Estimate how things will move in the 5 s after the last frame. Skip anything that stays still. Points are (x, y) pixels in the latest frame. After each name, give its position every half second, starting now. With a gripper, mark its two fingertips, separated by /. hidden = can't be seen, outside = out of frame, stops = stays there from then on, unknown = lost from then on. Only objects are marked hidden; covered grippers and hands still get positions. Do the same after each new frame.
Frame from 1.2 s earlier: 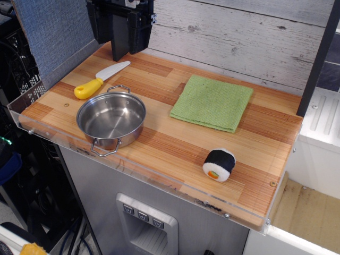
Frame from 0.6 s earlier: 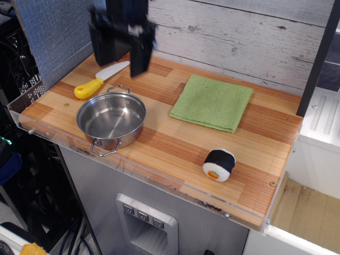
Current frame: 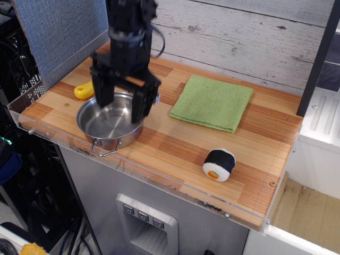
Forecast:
steel pot with two handles: (112, 121) (112, 121) (112, 121) (111, 109) (110, 88) (166, 84) (193, 89) (201, 92) (206, 95) stops
black robot gripper: (105, 105)/(137, 122) (108, 126)/(139, 144) (117, 139)/(139, 152) (125, 125)/(136, 133) (129, 97)/(136, 102) (184, 91)/(191, 97) (210, 97)/(218, 102) (219, 101)/(226, 106) (223, 101)/(234, 107) (192, 82)/(217, 93) (173, 70)/(207, 84)

